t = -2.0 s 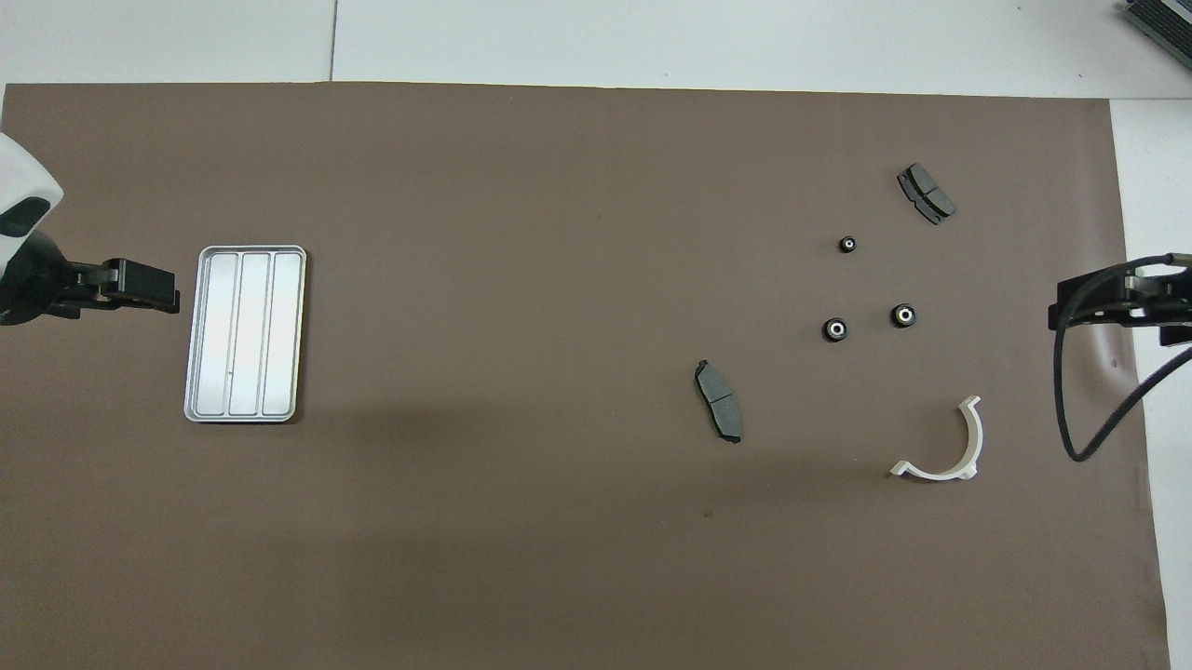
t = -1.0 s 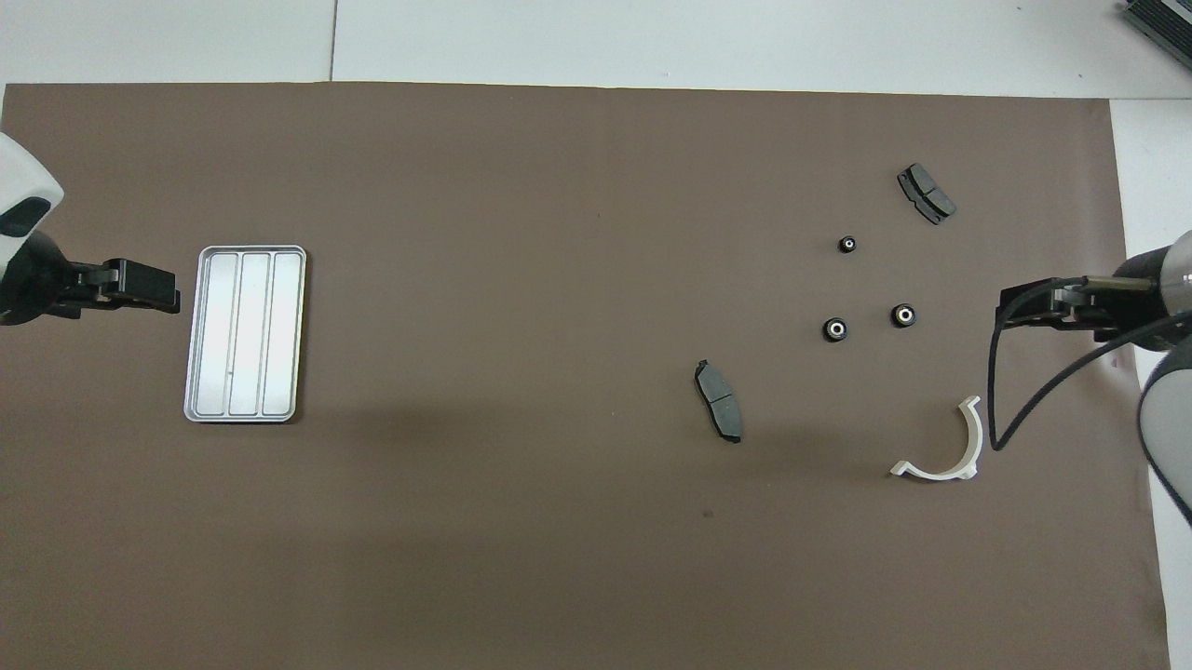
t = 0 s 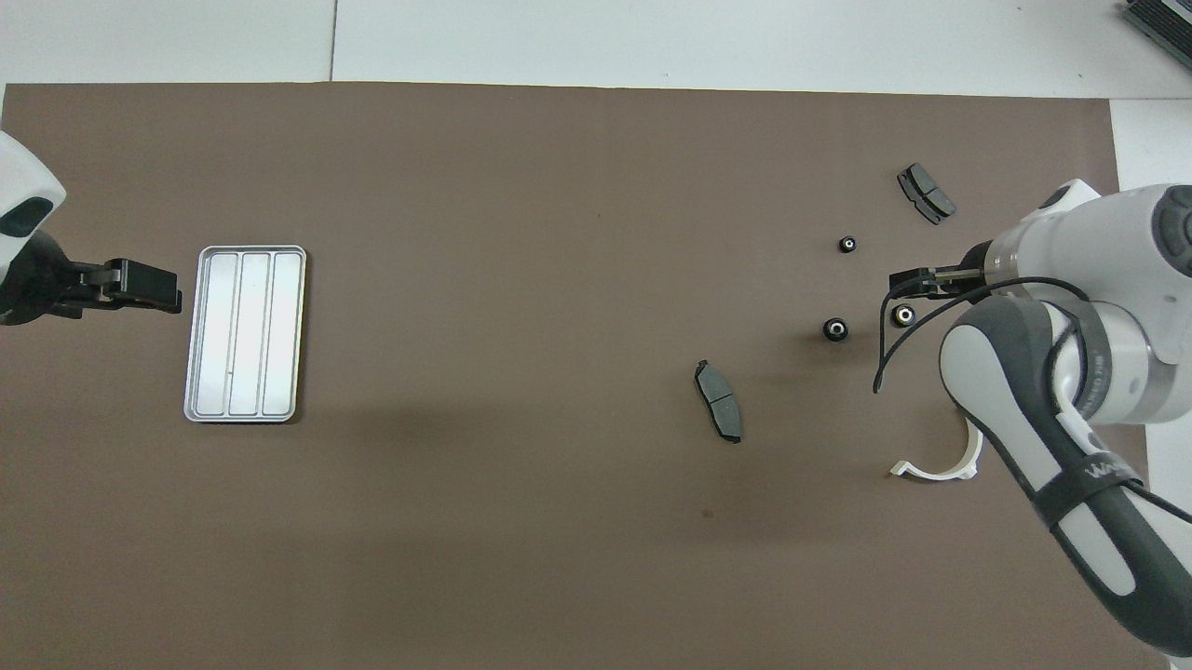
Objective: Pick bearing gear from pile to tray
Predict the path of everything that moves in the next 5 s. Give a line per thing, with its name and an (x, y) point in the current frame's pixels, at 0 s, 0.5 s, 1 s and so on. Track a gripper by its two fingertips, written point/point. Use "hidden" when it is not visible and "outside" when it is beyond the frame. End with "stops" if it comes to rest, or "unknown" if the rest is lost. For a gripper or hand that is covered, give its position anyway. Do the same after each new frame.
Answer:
robot's left gripper: (168, 299)/(73, 305) (168, 299)/(73, 305) (168, 299)/(72, 305) (167, 299)/(72, 305) (167, 299)/(72, 305) (167, 299)/(72, 305) (167, 299)/(71, 306) (165, 299)/(69, 306) (164, 299)/(69, 306) (163, 299)/(68, 305) (208, 295)/(114, 304)
robot's right gripper: (938, 262)/(871, 263) (893, 231)/(832, 233) (872, 234)/(813, 238) (865, 240)/(823, 242) (863, 240)/(828, 242) (852, 241)/(836, 242) (848, 243)/(832, 244) (722, 259)/(706, 254) (583, 301)/(567, 293) (561, 329)/(546, 323) (576, 340)/(535, 324)

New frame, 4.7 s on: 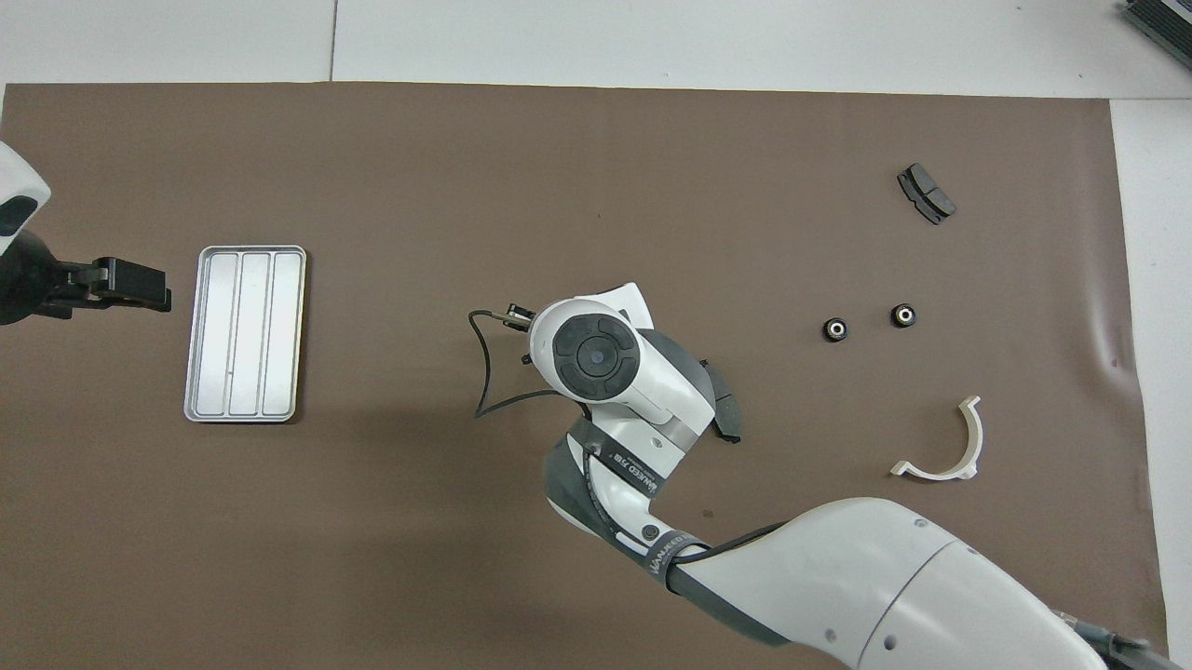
small black bearing gear: hidden hidden (553, 339) (553, 339) (553, 339) hidden hidden hidden hidden hidden (438, 264)
black bearing gear with silver hub: (903, 314) (903, 314) (903, 314) hidden hidden hidden (903, 314) (903, 314) (902, 311) (903, 298) (900, 272)
robot's left gripper: (157, 295)/(61, 303) (262, 293)/(171, 305) (434, 287)/(355, 298) (557, 299)/(486, 303) (581, 323)/(517, 324) (582, 338)/(533, 340) (577, 329)/(542, 331) (571, 331)/(540, 332) (564, 331)/(547, 332) (509, 289)/(492, 291) (323, 254)/(306, 254)
robot's right gripper: (562, 333)/(545, 326) (588, 335)/(533, 314) (727, 275)/(657, 254) (881, 248)/(807, 241) (935, 285)/(870, 291) (938, 311)/(882, 334) (930, 314)/(885, 337) (921, 317)/(894, 330) (917, 316)/(898, 325) (925, 289)/(904, 293) (822, 292)/(799, 290)

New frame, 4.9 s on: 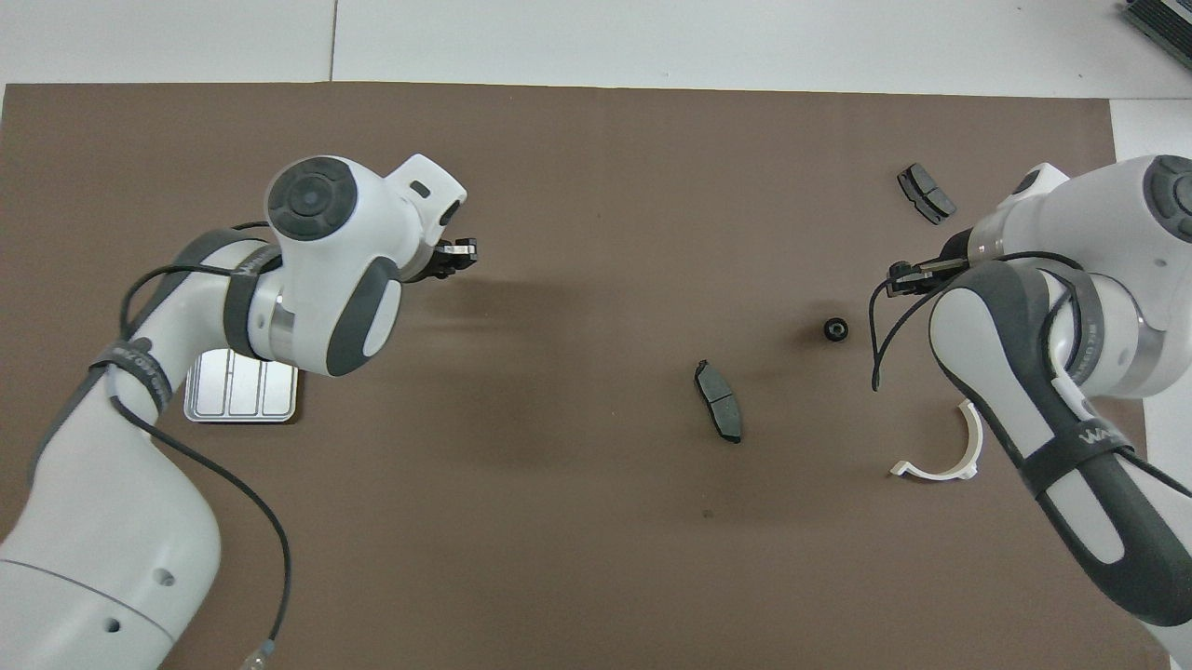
small black bearing gear: (460, 262) (270, 277) (254, 294) (250, 298) hidden hidden hidden (250, 298) stops
black bearing gear with silver hub: (900, 272) hidden hidden hidden hidden hidden (557, 337) (557, 337) hidden hidden hidden
robot's left gripper: (339, 251)/(321, 252) (250, 284)/(233, 282) (266, 289)/(218, 280) (321, 272)/(273, 269) (389, 263)/(342, 267) (488, 267)/(444, 273) (559, 303)/(519, 305) (569, 316)/(531, 317) (568, 326)/(530, 326) (569, 327)/(532, 327) (572, 333)/(541, 333)
robot's right gripper: (840, 288)/(818, 287) (696, 306)/(673, 300) (583, 334)/(562, 326) (564, 343)/(544, 336) (582, 352)/(536, 336) (683, 292)/(614, 273) (836, 253)/(761, 251) (880, 277)/(819, 298) (867, 316)/(812, 341) (856, 324)/(820, 341) (855, 325)/(820, 341)

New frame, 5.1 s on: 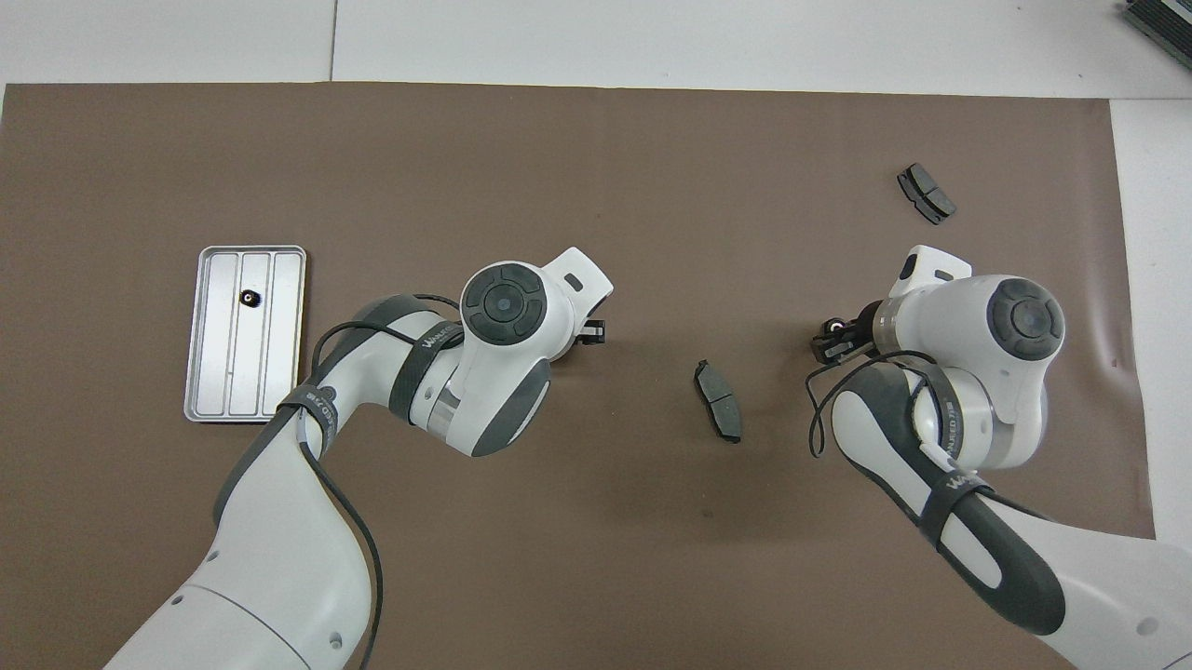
black bearing gear with silver hub: hidden hidden (396, 265) (266, 317) (253, 356) (253, 356) hidden hidden hidden (253, 356) (253, 356)
black bearing gear with silver hub: (834, 329) (834, 329) (829, 322) hidden hidden hidden hidden hidden (553, 318) stops
robot's left gripper: (572, 333)/(541, 333) (560, 326)/(536, 326) (394, 255)/(370, 257) (270, 314)/(246, 311) (258, 352)/(234, 347) (269, 346)/(224, 337) (330, 317)/(292, 314) (427, 284)/(390, 286) (533, 273)/(498, 275) (564, 292)/(529, 291) (566, 303)/(521, 301)
robot's right gripper: (855, 324)/(820, 341) (848, 326)/(827, 336) (843, 320)/(820, 325) (756, 307)/(731, 304) (630, 334)/(606, 325) (571, 317)/(549, 309) (567, 325)/(543, 317) (617, 306)/(554, 285) (762, 245)/(689, 228) (930, 223)/(846, 210) (1114, 257)/(1018, 248)

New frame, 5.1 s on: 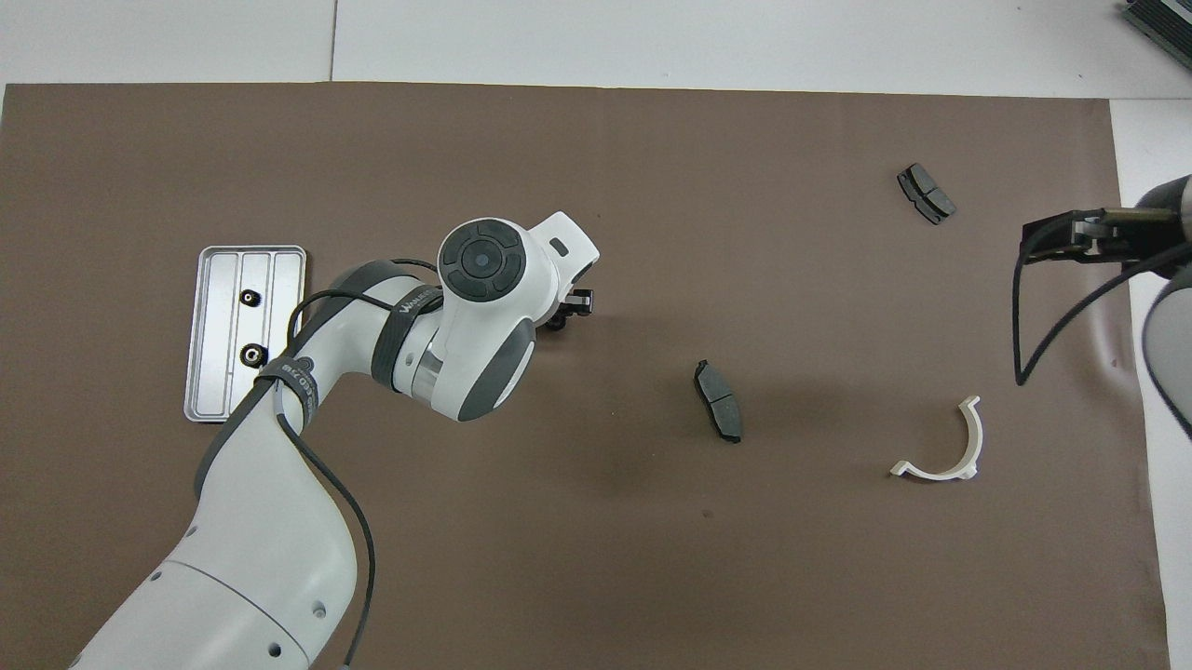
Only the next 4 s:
black bearing gear with silver hub: (553, 318) hidden hidden hidden (392, 252) (259, 296) (282, 300) stops
robot's left gripper: (566, 306)/(522, 304) (586, 329)/(543, 325) (574, 324)/(550, 322) (480, 261)/(456, 263) (279, 271)/(253, 268) (274, 304)/(247, 300) (275, 291)/(206, 280) (155, 256)/(63, 248) (119, 282)/(16, 277)
robot's right gripper: (1145, 271)/(1046, 263) (1171, 326)/(1069, 317) (1187, 345)/(1082, 334) (1185, 344)/(1081, 334) (1161, 338)/(1055, 327) stops

